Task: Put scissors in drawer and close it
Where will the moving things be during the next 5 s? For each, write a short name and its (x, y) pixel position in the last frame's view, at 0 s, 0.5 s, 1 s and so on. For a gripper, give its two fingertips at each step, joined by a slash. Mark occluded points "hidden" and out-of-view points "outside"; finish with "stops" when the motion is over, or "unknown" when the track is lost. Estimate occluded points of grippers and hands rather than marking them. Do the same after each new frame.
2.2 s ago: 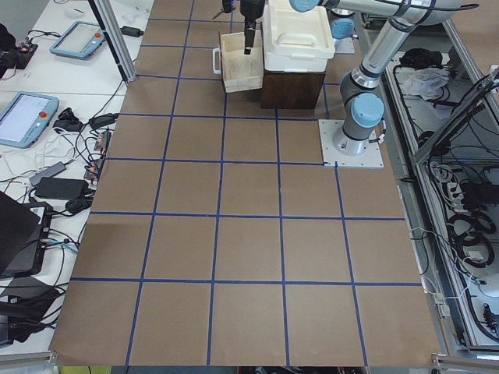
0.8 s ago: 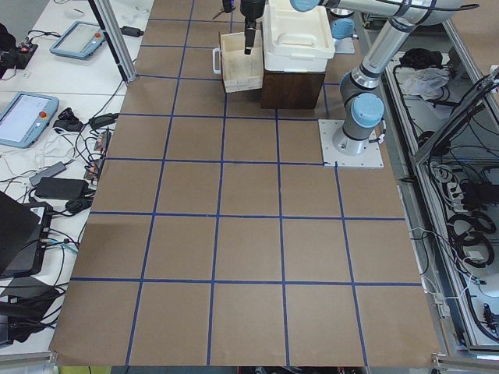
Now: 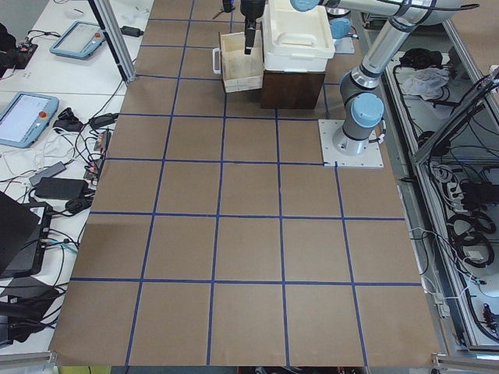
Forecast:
orange-handled scissors: (224, 11) (224, 11) (224, 11) (224, 11) (223, 10) (223, 10) hidden hidden hidden (219, 19) (228, 34)
robot's right gripper: outside outside outside (229, 9)/(219, 5) (229, 11)/(219, 7) (226, 11)/(222, 9) (223, 3)/(219, 1) outside (215, 1)/outside (224, 20)/(217, 20) (232, 35)/(225, 34)

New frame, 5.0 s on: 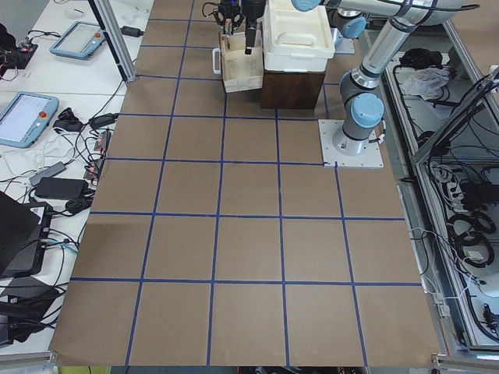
orange-handled scissors: (228, 35) (233, 43) (238, 50) (242, 56) (245, 59) stops
robot's left gripper: (248, 55)/(248, 39) (248, 55)/(247, 40) (249, 55)/(248, 39) (248, 57)/(248, 41) (248, 58)/(248, 42) (246, 59)/(246, 43) (245, 58)/(245, 42) (246, 57)/(245, 42) (245, 59)/(244, 43) (241, 59)/(241, 43) (223, 57)/(221, 41)
robot's right gripper: (232, 36)/(225, 35) (237, 43)/(230, 43) (242, 53)/(235, 53) (246, 58)/(239, 58) (248, 62)/(242, 62) (250, 63)/(243, 63) (252, 64)/(245, 64) (256, 61)/(239, 62) (249, 52)/(230, 52) (240, 25)/(221, 23) outside

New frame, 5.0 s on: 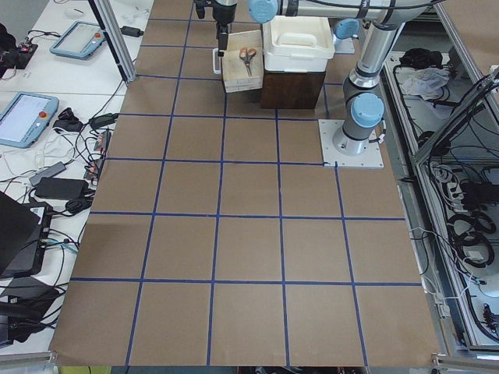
robot's left gripper: (221, 57)/(220, 41) (202, 60)/(201, 44) (195, 61)/(194, 46) (195, 62)/(194, 48) (193, 68)/(194, 54) (204, 73)/(205, 60) (206, 75)/(206, 63) (207, 80)/(207, 67) (208, 80)/(207, 68) (214, 81)/(213, 69) (216, 80)/(215, 68)

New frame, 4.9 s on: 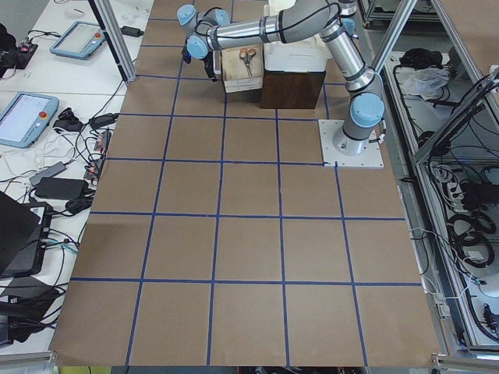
wooden drawer with white handle: (241, 62) (245, 61) (248, 60) (254, 59) (261, 59) (268, 58) (272, 58) (276, 58) stops
robot's left gripper: (215, 82)/(214, 70) (217, 75)/(216, 63) (220, 69)/(218, 56) (225, 66)/(224, 53) (233, 65)/(231, 53) (242, 67)/(240, 56) (250, 66)/(248, 55) (254, 65)/(253, 55) (253, 64)/(252, 54) (243, 63)/(243, 52) (234, 54)/(234, 42)

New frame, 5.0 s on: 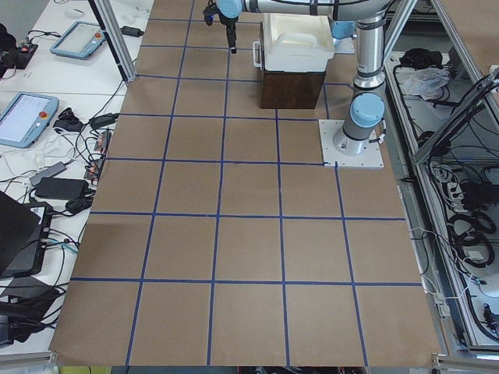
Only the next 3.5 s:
robot's left gripper: (235, 53)/(234, 41) (243, 38)/(243, 25) (248, 36)/(246, 24) (245, 39)/(243, 25) (238, 42)/(240, 27) (240, 42)/(238, 25) (225, 45)/(227, 29) (231, 47)/(230, 30)

